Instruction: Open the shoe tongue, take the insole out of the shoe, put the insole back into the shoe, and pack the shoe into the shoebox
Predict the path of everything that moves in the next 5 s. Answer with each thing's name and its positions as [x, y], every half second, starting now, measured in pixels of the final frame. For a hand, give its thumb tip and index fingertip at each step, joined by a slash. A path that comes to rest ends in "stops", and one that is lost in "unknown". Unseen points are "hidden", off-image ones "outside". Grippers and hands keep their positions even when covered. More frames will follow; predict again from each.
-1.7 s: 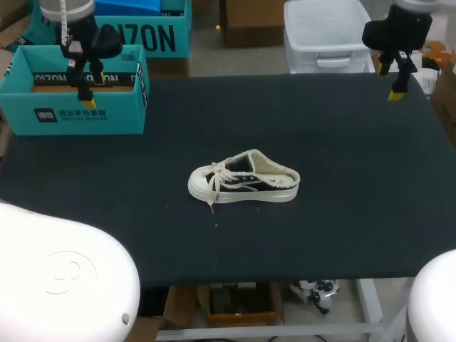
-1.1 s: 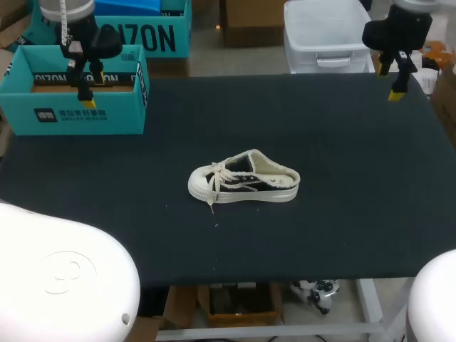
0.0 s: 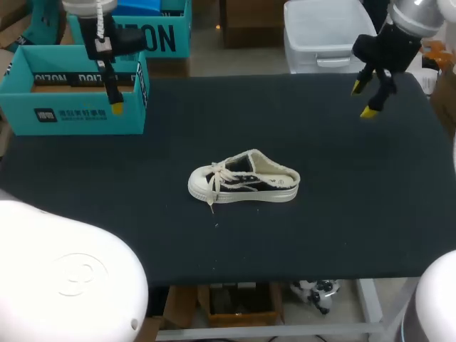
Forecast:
robot's left gripper: [116, 98] [129, 108] [134, 118] [151, 123] [179, 132] [182, 141] [188, 145] [191, 148] [192, 150] [196, 150] [215, 151]
robot's right gripper: [362, 101] [347, 132] [338, 142] [332, 152] [315, 166] [300, 175] [296, 179] [291, 186] [286, 184] stops

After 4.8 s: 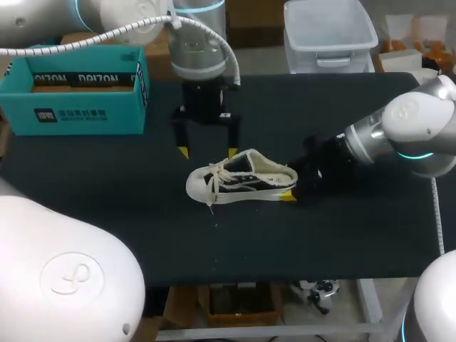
robot's left gripper: [208, 150] [226, 152] [239, 148] [243, 151] [244, 154] [240, 153] [215, 150] [196, 157] [199, 156] [215, 131] [228, 137]

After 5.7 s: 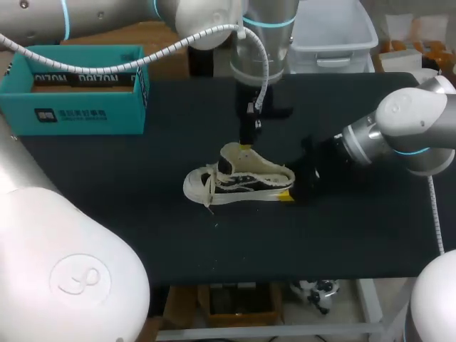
hand on the left: outside outside outside outside outside outside [157, 15]/[153, 19] [120, 16]/[116, 20] [96, 17]/[90, 22] [89, 18]/[83, 24] [83, 20]/[76, 27]
hand on the right: outside outside [185, 12]/[189, 18] [186, 7]/[191, 12] [180, 4]/[185, 8] [176, 7]/[182, 11] [178, 13]/[184, 16] [145, 24]/[151, 29] [125, 31]/[132, 37] outside outside
robot's left gripper: [246, 143] [246, 156] [245, 169] [245, 182] [246, 188] [244, 190] [244, 191] [244, 190] [244, 186] [245, 184] [247, 180]

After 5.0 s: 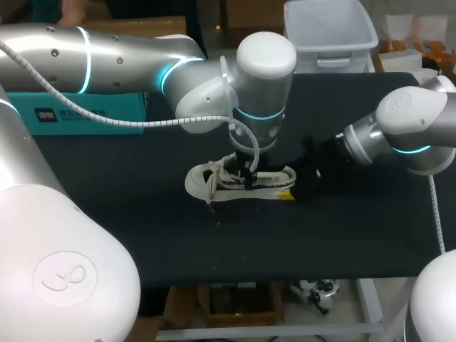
brown cardboard box: [124, 48] [123, 44] [124, 46] [120, 41] stops
hand on the left: [83, 20]/[76, 27] [83, 10]/[72, 20] [78, 16]/[67, 23] [76, 7]/[68, 13] outside outside [57, 7]/[51, 12] [66, 12]/[54, 16] [74, 12]/[59, 14] outside outside
hand on the right: outside outside [117, 27]/[123, 33] [133, 9]/[141, 16] outside [141, 12]/[148, 17] outside [180, 7]/[186, 18] [176, 11]/[181, 21] outside outside
robot's left gripper: [247, 180] [246, 177] [247, 176] [256, 166] [257, 164] [262, 163] [260, 166] [251, 176] [249, 181] [249, 183] [249, 186]

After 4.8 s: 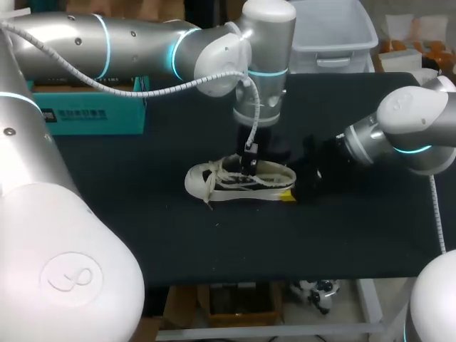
blue and white insole: [244, 180] [244, 181] [244, 181] [245, 179] [245, 178] [245, 176] [244, 173] [250, 164] [259, 159] [265, 153] [264, 145]
hand on the left: outside outside [55, 11]/[31, 17] outside outside [47, 18]/[35, 19] outside [68, 6]/[58, 9] outside outside outside
hand on the right: outside [189, 19]/[196, 30] [190, 30]/[198, 40] outside outside outside outside outside outside outside outside
robot's left gripper: [249, 184] [248, 186] [248, 184] [251, 177] [255, 173] [254, 171] [252, 169] [256, 150] [266, 151] [270, 141] [270, 131]

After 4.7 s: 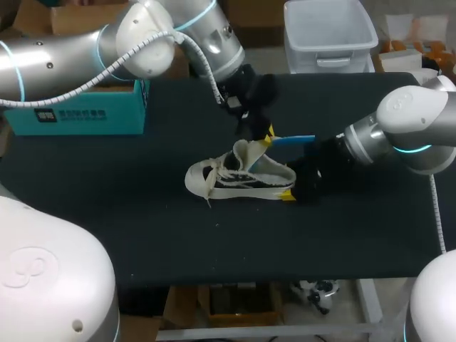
blue and white insole: [266, 150] [263, 142] [259, 134] [229, 135] [194, 139] [183, 143] [179, 147] [179, 146] [183, 140] [189, 135] [194, 134]
robot's left gripper: [269, 137] [273, 128] [263, 121] [221, 117] [187, 126] [172, 135] [170, 139] [172, 138] [176, 130] [185, 121] [190, 119]
robot's right gripper: [284, 185] [299, 182] [316, 161] [302, 131] [278, 134] [263, 144] [254, 150] [253, 152] [255, 146] [257, 151] [252, 160]

